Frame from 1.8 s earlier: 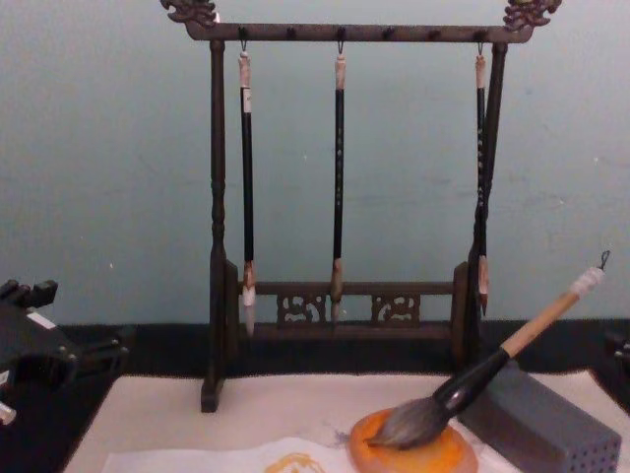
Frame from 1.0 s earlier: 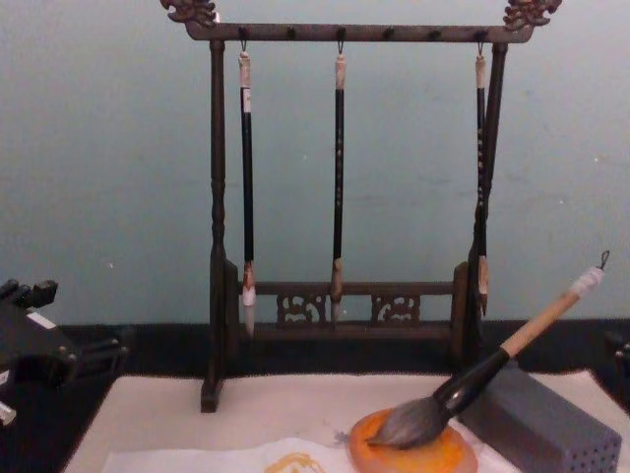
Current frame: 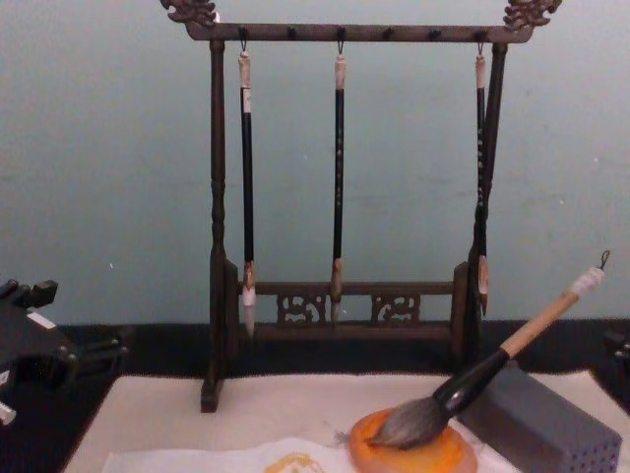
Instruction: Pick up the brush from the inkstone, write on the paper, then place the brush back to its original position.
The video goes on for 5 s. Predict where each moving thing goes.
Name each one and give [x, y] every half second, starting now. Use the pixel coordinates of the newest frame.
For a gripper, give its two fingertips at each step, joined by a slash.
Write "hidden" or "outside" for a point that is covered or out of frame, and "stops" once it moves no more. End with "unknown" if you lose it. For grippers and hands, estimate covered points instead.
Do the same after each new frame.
robot's right gripper: [609, 335]/outside [606, 333]/outside [592, 312]/outside [572, 301]/[619, 348] [547, 289]/[586, 345] [533, 271]/[565, 329] [525, 279]/[558, 337] [526, 279]/[558, 336] [532, 291]/[550, 323] [541, 304]/[547, 314] [541, 302]/[547, 312]

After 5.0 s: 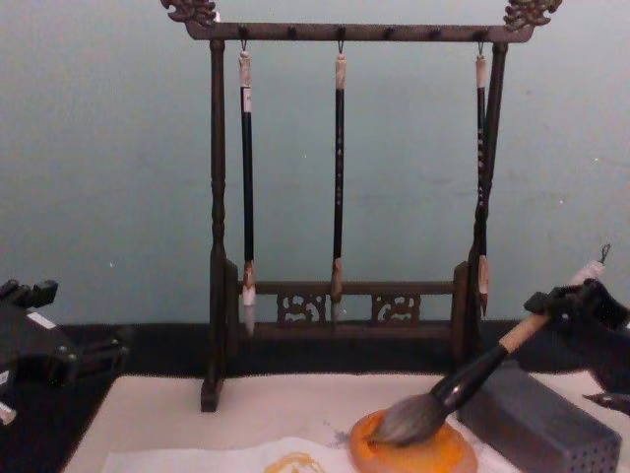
large calligraphy brush with wooden handle: [485, 363] [460, 326] [427, 298] [362, 303] [296, 307] [276, 330] [256, 352] [240, 369] [248, 357] [259, 344] [274, 333]
robot's right gripper: [541, 302]/[547, 312] [530, 251]/[536, 261] [462, 209]/[471, 214] [382, 201]/[393, 202] [305, 208]/[317, 207] [255, 227]/[268, 225] [236, 261]/[249, 258] [238, 272]/[250, 269] [245, 263]/[258, 259] [255, 255]/[267, 251] [269, 250]/[281, 245]

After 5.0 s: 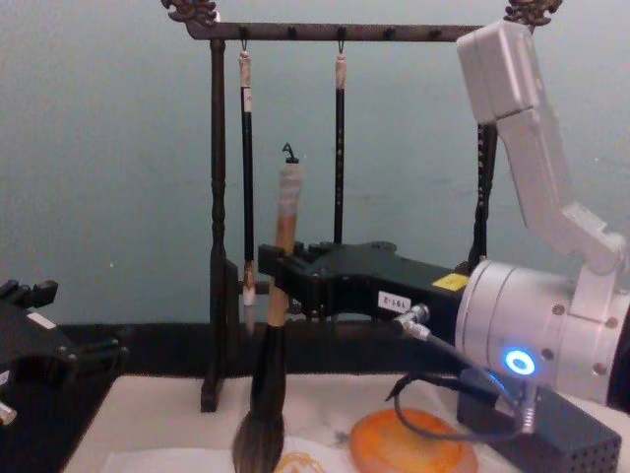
large calligraphy brush with wooden handle: [274, 333] [288, 312] [333, 275] [416, 242] [475, 267] [494, 308] [495, 329] [491, 337] [487, 349] [489, 356] [492, 363]
robot's right gripper: [269, 250]/[281, 245] [278, 243]/[291, 239] [339, 173]/[351, 172] [454, 149]/[464, 152] [524, 189]/[532, 196] [549, 238]/[556, 246] [549, 262]/[556, 271] [546, 271]/[553, 280] [544, 284]/[550, 293] [542, 299]/[548, 309] [547, 305]/[553, 315]

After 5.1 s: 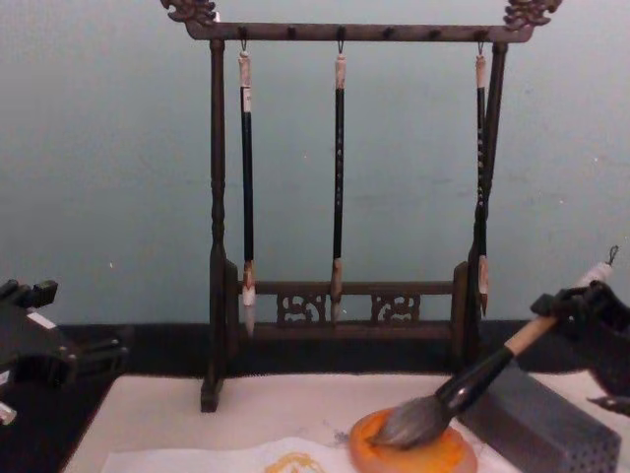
robot's right gripper: [547, 305]/[553, 315] [548, 305]/[554, 315] [538, 293]/[557, 325] [532, 280]/[566, 338] [548, 294]/[584, 354] [558, 299]/[621, 328] [526, 324]/[604, 314] stops

